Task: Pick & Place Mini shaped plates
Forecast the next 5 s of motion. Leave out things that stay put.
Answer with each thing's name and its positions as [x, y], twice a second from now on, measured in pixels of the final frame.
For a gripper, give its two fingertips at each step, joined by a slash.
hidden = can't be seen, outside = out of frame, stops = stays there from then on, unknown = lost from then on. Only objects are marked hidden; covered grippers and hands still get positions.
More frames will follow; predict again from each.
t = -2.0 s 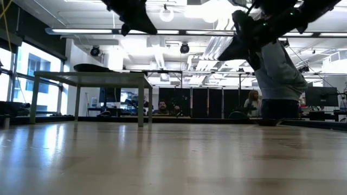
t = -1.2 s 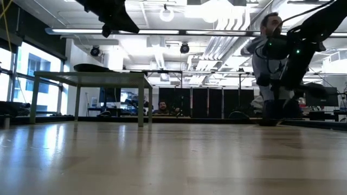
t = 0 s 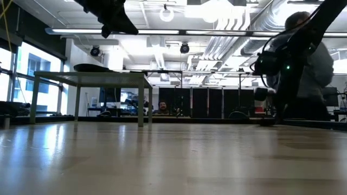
small black plate: [266, 122] [245, 103] [207, 99] [140, 115] [108, 126] [108, 126] [108, 126] [108, 126] [108, 124] [121, 45] [99, 45]
robot's left gripper: [138, 33]/[138, 33] [132, 39]/[132, 39] [121, 48]/[121, 48] [117, 45]/[117, 45] [107, 53]/[107, 53] [101, 52]/[101, 52] [92, 102]/[97, 99] [82, 123]/[94, 119] [88, 117]/[89, 117] [116, 46]/[116, 46] [98, 44]/[98, 44]
robot's right gripper: [281, 120]/[282, 121] [261, 100]/[261, 100] [226, 94]/[227, 94] [153, 110]/[154, 110] [130, 108]/[134, 111] [176, 89]/[176, 89] [218, 85]/[218, 85] [220, 78]/[220, 78] [221, 79]/[221, 79] [219, 77]/[219, 77] [216, 74]/[216, 74]

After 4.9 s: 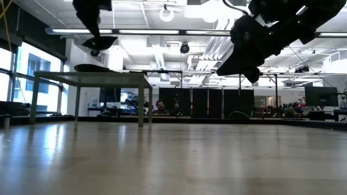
small black plate: [100, 43] [95, 56] [90, 63] [88, 67] stops
robot's left gripper: [100, 40]/[100, 40] [98, 58]/[98, 58] [94, 60]/[94, 60] [99, 60]/[96, 59] [101, 47]/[100, 46] [140, 32]/[140, 32] [138, 46]/[138, 46] [119, 46]/[119, 46] [96, 44]/[96, 44] [95, 51]/[95, 51] [95, 56]/[95, 56]
robot's right gripper: [217, 74]/[217, 74] [216, 74]/[216, 74] [216, 74]/[216, 74] [216, 74]/[216, 74] [216, 73]/[216, 73] [225, 41]/[225, 41] [251, 52]/[251, 52] [265, 60]/[265, 60] [265, 62]/[265, 62] [265, 65]/[265, 65] [264, 65]/[264, 65]

